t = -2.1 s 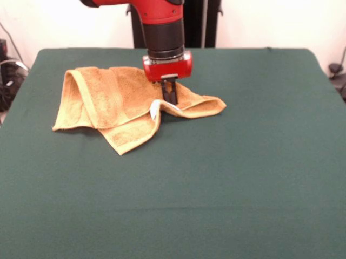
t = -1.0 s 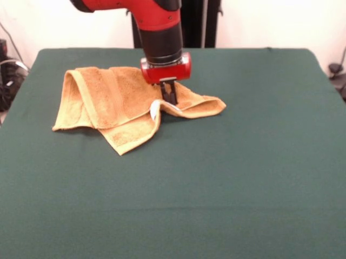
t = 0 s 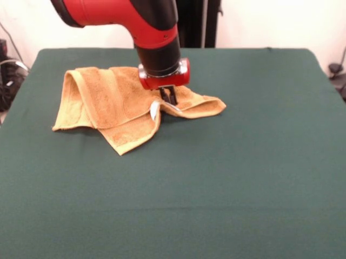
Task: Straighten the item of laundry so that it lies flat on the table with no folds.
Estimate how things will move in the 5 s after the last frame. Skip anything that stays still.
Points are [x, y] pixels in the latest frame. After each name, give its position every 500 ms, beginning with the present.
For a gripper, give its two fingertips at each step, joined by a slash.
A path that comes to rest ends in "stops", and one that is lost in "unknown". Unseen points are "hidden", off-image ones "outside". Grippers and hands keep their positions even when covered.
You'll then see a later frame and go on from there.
gripper: [171, 104]/[171, 104] [165, 93]/[165, 93] [135, 67]/[135, 67] [133, 65]/[133, 65] [146, 68]/[146, 68] [151, 75]/[151, 75] [144, 94]/[144, 94] [132, 125]/[132, 125] [136, 137]/[136, 137] stops

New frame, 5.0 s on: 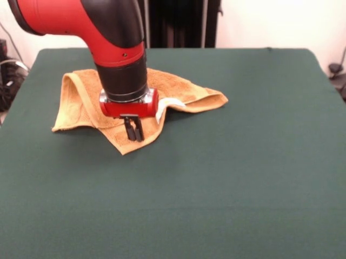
gripper: [137, 139]/[137, 139] [140, 140]/[137, 140] [144, 140]/[136, 140] [147, 140]/[136, 140] [150, 141]/[136, 140] [153, 141]/[135, 140] stops

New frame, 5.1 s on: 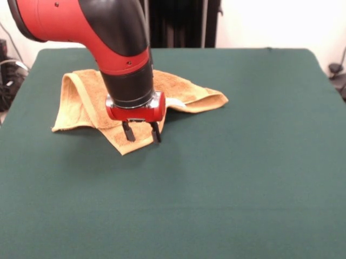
orange towel: [131, 103] [131, 103] [131, 103] [131, 103] [131, 104] [131, 104] [131, 104] [131, 103] [130, 97] [128, 90] [127, 89]
gripper: [154, 141]/[135, 140] [154, 141]/[135, 140] [154, 141]/[135, 140] [154, 141]/[135, 140] [139, 141]/[135, 140] [136, 141]/[136, 141] [136, 141]/[136, 141] [136, 139]/[136, 139] [143, 129]/[143, 129] [163, 108]/[163, 108] [164, 109]/[164, 109]

